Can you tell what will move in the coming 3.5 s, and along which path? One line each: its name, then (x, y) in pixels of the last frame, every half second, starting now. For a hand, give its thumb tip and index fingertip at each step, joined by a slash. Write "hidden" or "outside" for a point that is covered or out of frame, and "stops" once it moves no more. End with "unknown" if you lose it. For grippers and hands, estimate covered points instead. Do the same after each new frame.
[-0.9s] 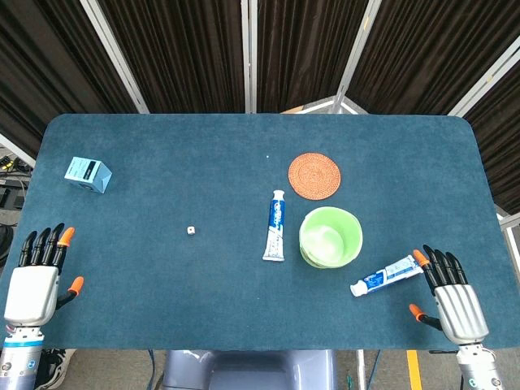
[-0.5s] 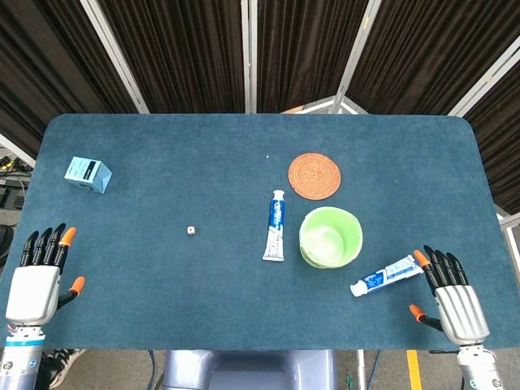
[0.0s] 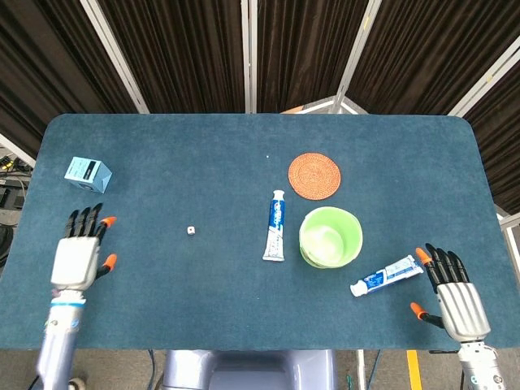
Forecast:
small white die: (191, 231) (191, 231) (191, 231) hidden hidden (200, 222) (207, 220) (218, 233)
left hand: (114, 256)/(114, 219) (167, 238)/(169, 210) (183, 236)/(187, 211) (190, 236)/(196, 215) (191, 234)/(197, 217) (197, 228)/(202, 213) (199, 221)/(205, 200) (179, 227)/(188, 189)
right hand: (412, 305)/(418, 249) (419, 299)/(428, 243) stops

